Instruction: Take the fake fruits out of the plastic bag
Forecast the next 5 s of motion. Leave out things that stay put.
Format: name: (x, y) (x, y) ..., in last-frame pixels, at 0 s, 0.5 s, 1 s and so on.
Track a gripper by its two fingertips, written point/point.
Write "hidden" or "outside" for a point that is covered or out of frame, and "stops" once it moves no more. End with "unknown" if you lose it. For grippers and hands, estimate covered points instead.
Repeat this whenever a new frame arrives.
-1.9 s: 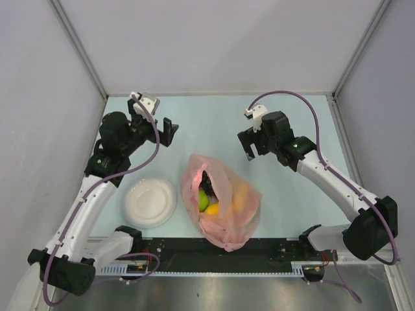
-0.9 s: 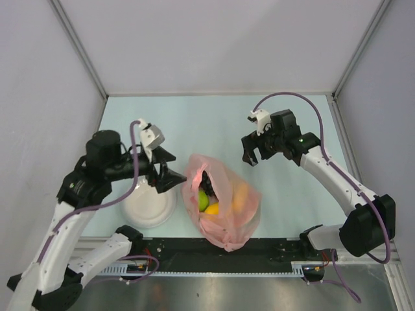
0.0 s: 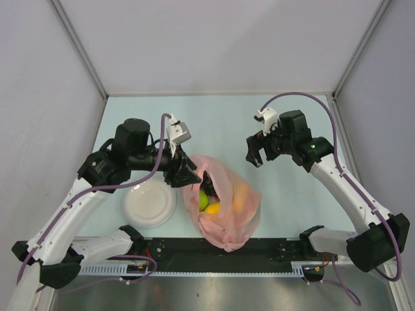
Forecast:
pink plastic bag: (221, 202) (222, 201) (219, 171) (217, 125) (207, 101) (194, 114) (189, 135) (186, 141) (187, 141) (187, 131) (204, 128)
dark grape bunch: (207, 185) (207, 185) hidden hidden hidden hidden (164, 143) hidden hidden hidden hidden
robot's left gripper: (197, 168)/(201, 179) (203, 177)/(206, 186) (202, 106)/(202, 106) (210, 52)/(210, 52) (204, 49)/(204, 49) (182, 61)/(182, 61) (162, 101)/(162, 101) (154, 146)/(154, 146) (156, 146)/(156, 146) (161, 127)/(161, 127) (183, 53)/(183, 53)
robot's right gripper: (247, 158)/(263, 146) (246, 162)/(263, 151) (246, 154)/(263, 142) (234, 115)/(252, 105) (210, 105)/(229, 98) (197, 112)/(210, 109) (194, 114)/(204, 110) (204, 157)/(213, 149) (185, 133)/(200, 125) (194, 128)/(194, 128) (235, 70)/(235, 70)

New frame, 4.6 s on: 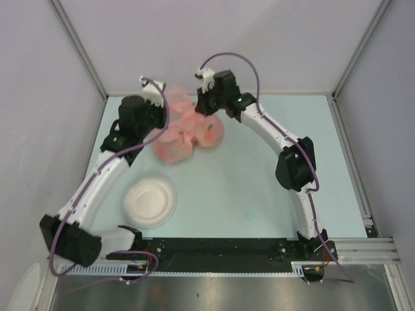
pink plastic bag: (187, 128) (210, 128) (233, 129) (234, 129) (238, 123) (261, 99) (277, 112) (275, 117) stops
white paper plate: (150, 202) (150, 202) (150, 202) (150, 202) (150, 202) (150, 202) (150, 202) (150, 202) (150, 202) (156, 202) (170, 201)
green apple: hidden hidden (233, 136) hidden (233, 133) hidden hidden (267, 123) stops
yellow mango: hidden hidden hidden hidden hidden (257, 121) hidden (281, 122) stops
dark grape bunch: hidden hidden (226, 121) hidden (224, 122) hidden hidden (266, 113) stops
green pear: hidden hidden (224, 113) hidden (221, 114) hidden (265, 102) (262, 105) stops
yellow lemon: hidden hidden (239, 116) hidden hidden hidden (282, 106) hidden hidden hidden hidden
robot's left gripper: (168, 109)/(168, 109) (185, 62)/(185, 62) (206, 126)/(206, 126) (206, 125)/(206, 125) (210, 117)/(210, 117) (241, 85)/(241, 85) (250, 90)/(250, 90) (196, 114)/(210, 124) (118, 171)/(135, 170) (124, 192)/(137, 194) (160, 186)/(163, 188)
robot's right gripper: (197, 110)/(197, 110) (240, 87)/(240, 87) (237, 137)/(247, 130) (223, 142)/(231, 133) (250, 118)/(250, 118) (328, 53)/(328, 53) (336, 118)/(336, 118) (319, 118)/(332, 118) (294, 101)/(313, 99) (285, 104)/(304, 101) (290, 104)/(308, 102)

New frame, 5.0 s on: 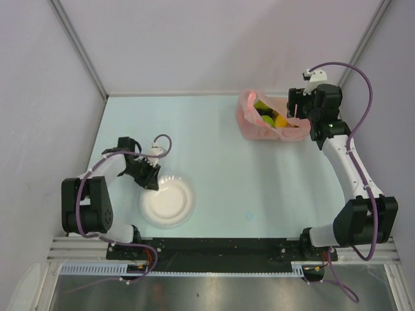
pink plastic bag: (274, 117) (274, 117) (274, 117) (275, 117) (276, 118) (277, 118) (275, 110) (251, 102) (241, 118) (235, 125) (235, 127)
white paper plate: (168, 201) (189, 200) (209, 198) (230, 197) stops
green apple: (267, 123) (267, 123) (267, 123) (267, 123) hidden hidden hidden hidden hidden hidden (228, 138)
yellow mango: (281, 122) (281, 122) (281, 122) (281, 122) hidden hidden hidden hidden hidden hidden (242, 135)
dark grape bunch: (266, 113) (266, 113) (266, 113) (266, 113) (267, 113) (268, 112) hidden hidden (222, 124) (221, 124) (225, 126)
green pear: (262, 105) (262, 105) (262, 105) (262, 105) (262, 105) (262, 105) hidden hidden (224, 119) stops
robot's left gripper: (155, 186)/(158, 188) (202, 165)/(205, 167) (222, 176)/(225, 178) (214, 107)/(224, 115) (250, 92)/(258, 100) (250, 98)/(257, 101) (241, 81)/(241, 81) (206, 60)/(206, 60) (210, 129)/(210, 129) (211, 125)/(211, 125) (208, 130)/(208, 130)
robot's right gripper: (288, 104)/(307, 102) (306, 102)/(325, 102) (309, 105)/(328, 105) (300, 116)/(318, 112) (299, 118)/(316, 111) (301, 128)/(314, 122) (306, 93)/(306, 93) (290, 51)/(290, 51) (284, 97)/(301, 93) (244, 99)/(248, 95) (247, 155)/(250, 154)

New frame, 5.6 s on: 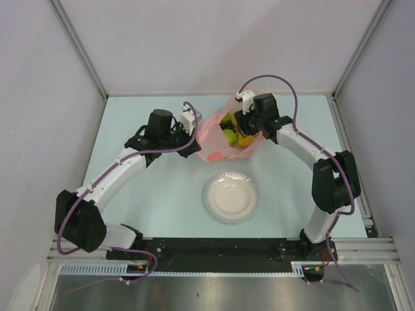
green apple: (229, 137) (231, 138) (231, 137) (234, 155) (236, 176) (229, 183) (227, 186) (234, 191) (232, 193) (224, 196) (225, 197)
robot's right gripper: (238, 130)/(246, 125) (223, 142)/(235, 133) (226, 140)/(234, 135) (240, 126)/(249, 117) (240, 181)/(240, 169) (235, 185)/(235, 173) (231, 189)/(230, 177) (234, 168)/(237, 151) (234, 131)/(240, 125) (253, 149)/(261, 141) (241, 130)/(257, 122)

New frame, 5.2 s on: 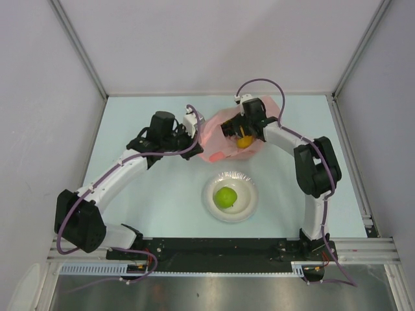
yellow mango: (244, 139) (246, 133) (247, 128) (236, 136) (243, 171) (241, 186) (234, 186) (228, 186) stops
robot's right gripper: (240, 132)/(256, 126) (243, 139)/(260, 134) (242, 129)/(252, 124) (240, 141)/(248, 133) (253, 185)/(256, 173) (253, 194)/(254, 182) (244, 190)/(242, 177) (235, 191)/(233, 178) (232, 191)/(229, 175) (230, 190)/(227, 175) (230, 188)/(227, 167)

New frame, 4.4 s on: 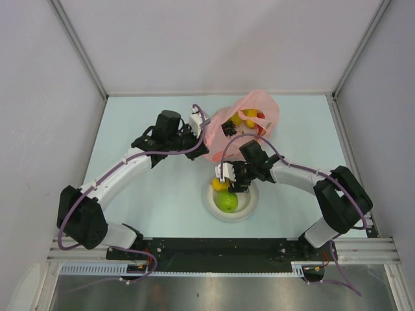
robot's left gripper: (209, 151)/(209, 151) (209, 152)/(209, 152) (210, 152)/(210, 152) (211, 152)/(211, 152) (211, 151)/(211, 151) (211, 145)/(211, 145) (211, 134)/(211, 134) (206, 142)/(206, 142) stops
robot's right gripper: (231, 190)/(228, 175) (231, 190)/(228, 169) (226, 180)/(225, 158) (222, 169)/(226, 148) (232, 116)/(241, 108) (234, 120)/(247, 112) (238, 122)/(243, 119) (252, 102)/(262, 98) (239, 111)/(241, 109) (243, 119)/(245, 118) (244, 118)/(255, 113)

